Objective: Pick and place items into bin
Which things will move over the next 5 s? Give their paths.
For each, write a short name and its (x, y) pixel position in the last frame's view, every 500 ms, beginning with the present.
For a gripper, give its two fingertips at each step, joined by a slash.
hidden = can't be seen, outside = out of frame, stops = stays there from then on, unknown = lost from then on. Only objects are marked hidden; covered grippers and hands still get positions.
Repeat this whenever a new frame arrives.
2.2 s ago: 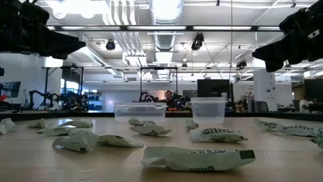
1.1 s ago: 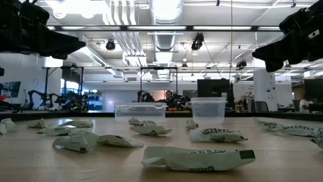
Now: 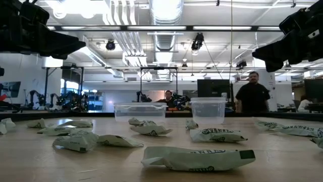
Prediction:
robot's left gripper: (84, 49)/(78, 46) (84, 49)/(78, 47) (84, 49)/(78, 47) (84, 49)/(78, 47) (85, 46)/(79, 43) (84, 23)/(79, 18) (84, 22)/(78, 15) (84, 21)/(81, 14) (84, 13)/(76, 4) (91, 32)/(83, 25) (93, 39)/(86, 33)
robot's right gripper: (255, 53)/(253, 55) (255, 53)/(253, 55) (255, 53)/(253, 55) (255, 53)/(253, 55) (255, 53)/(252, 55) (253, 33)/(251, 35) (253, 28)/(251, 31) (260, 13)/(257, 16) (263, 6)/(259, 8) (263, 3)/(259, 6) (263, 3)/(259, 6)

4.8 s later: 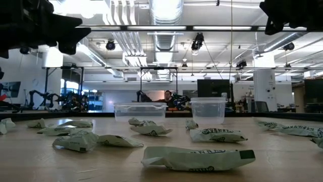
pale green packet: (76, 124) (76, 124) (76, 124) (76, 124) (76, 124) (76, 124) (76, 124) (76, 124) (76, 124) (86, 113) (104, 94)
robot's left gripper: (92, 37)/(85, 30) (93, 41)/(86, 35) (94, 43)/(87, 37) (93, 19)/(86, 10) outside (114, 53)/(109, 48) (96, 75)/(90, 72) (87, 105)/(81, 107) (81, 119)/(74, 123) (76, 122)/(74, 123) (86, 111)/(86, 111)
robot's right gripper: (263, 3)/(259, 6) (263, 3)/(259, 6) (263, 3)/(259, 6) (263, 4)/(259, 7) outside (264, 2)/(260, 5) (255, 17)/(252, 19) (261, 14)/(256, 17) (266, 10)/(261, 13) stops

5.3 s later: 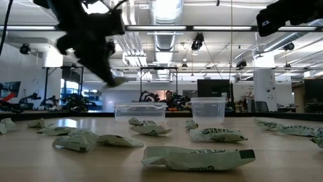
pale green packet: (114, 83) (142, 80) (140, 91) (138, 106) (137, 118) stops
pale green packet: (269, 125) (269, 125) (269, 125) (269, 125) (269, 125) (269, 125) (268, 125) (264, 119) (242, 99) (212, 78) (206, 90)
robot's left gripper: (117, 82)/(117, 82) (139, 82)/(139, 82) (137, 89)/(138, 89) (137, 85)/(137, 87) (135, 84)/(134, 86) (131, 76)/(130, 77) (127, 73)/(125, 73) (125, 72)/(123, 73) (123, 73)/(121, 73) (121, 73)/(119, 72) (120, 73)/(118, 73)
robot's right gripper: (266, 11)/(261, 14) (266, 13)/(261, 16) (266, 20)/(261, 23) (274, 36)/(268, 40) (269, 85)/(263, 86) (269, 113)/(263, 112) (271, 124)/(262, 123) (269, 125)/(263, 124) (245, 106)/(245, 106) (212, 77)/(212, 77) (210, 96)/(210, 96)

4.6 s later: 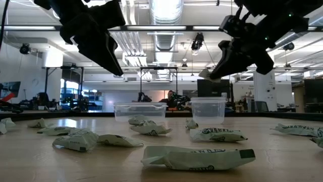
pale green packet: (209, 76) (205, 93) (208, 116) (210, 118) stops
pale green packet: (138, 122) (138, 122) (138, 122) (138, 122) (138, 122) (138, 122) (139, 122) (140, 122) (143, 108) (146, 84) (143, 84)
robot's left gripper: (121, 73)/(119, 73) (120, 73)/(117, 73) (119, 73)/(117, 73) (120, 81)/(117, 81) (128, 106)/(128, 109) (133, 109)/(134, 113) (134, 121)/(134, 124) (134, 121)/(134, 122) (139, 113)/(139, 113) (139, 74)/(139, 74) (138, 86)/(138, 86)
robot's right gripper: (211, 79)/(211, 79) (208, 96)/(208, 96) (208, 96)/(207, 94) (208, 72)/(206, 70) (218, 51)/(215, 51) (222, 48)/(218, 48) (222, 49)/(219, 49) (222, 48)/(219, 49) (223, 50)/(221, 51) (225, 54)/(223, 54) (225, 54)/(223, 54)

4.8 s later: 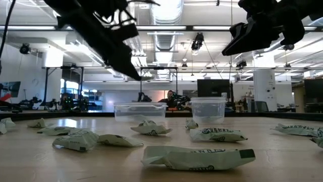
pale green packet: (143, 78) (143, 92) (143, 106) (143, 117) stops
robot's left gripper: (138, 79)/(138, 79) (136, 87)/(136, 87) (134, 90)/(135, 91) (136, 84)/(137, 86) (133, 43)/(133, 42) (132, 43)/(131, 42) stops
robot's right gripper: (226, 55)/(223, 55) (225, 54)/(223, 54) (225, 54)/(223, 54) (241, 58)/(235, 59) (211, 89)/(203, 88) (197, 108)/(187, 103) (197, 110)/(187, 106) (194, 121)/(186, 116) (196, 122)/(188, 118) (195, 120)/(188, 116) (197, 122)/(191, 119)

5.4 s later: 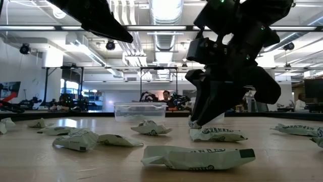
pale green packet: (194, 123) (193, 114) (192, 106) (195, 93) (201, 92) (205, 102) (208, 114) stops
robot's left gripper: (131, 40)/(131, 39) (131, 40)/(131, 39) (131, 40)/(131, 39) (132, 40)/(132, 38) (132, 40)/(131, 39) (132, 40)/(131, 39) (103, 59)/(99, 58) (73, 83)/(66, 83) (54, 106)/(45, 110) (48, 112)/(38, 117) (46, 121)/(36, 127)
robot's right gripper: (199, 123)/(195, 121) (197, 122)/(197, 122) (194, 112)/(194, 112) (195, 84)/(195, 84) (204, 95)/(204, 95) (204, 96)/(203, 94) (213, 64)/(211, 63) (241, 29)/(233, 31) (251, 16)/(243, 19) (252, 14)/(244, 17) (251, 15)/(245, 17)

